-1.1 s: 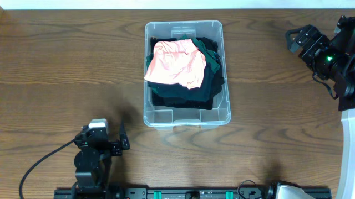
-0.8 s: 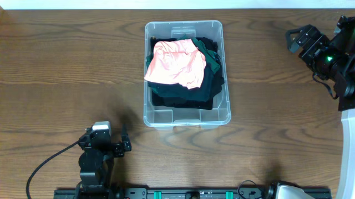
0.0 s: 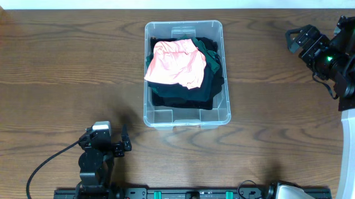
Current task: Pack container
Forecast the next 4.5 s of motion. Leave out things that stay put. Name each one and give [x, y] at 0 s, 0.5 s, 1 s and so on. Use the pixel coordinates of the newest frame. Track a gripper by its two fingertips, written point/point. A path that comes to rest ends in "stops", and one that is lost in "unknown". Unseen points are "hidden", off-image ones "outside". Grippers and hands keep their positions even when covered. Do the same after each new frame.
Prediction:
robot's right gripper: [289, 34]/[309, 54] [289, 34]/[309, 54] [292, 54]/[321, 69] [297, 92]/[326, 108] [284, 118]/[310, 133] [288, 116]/[314, 130] stops

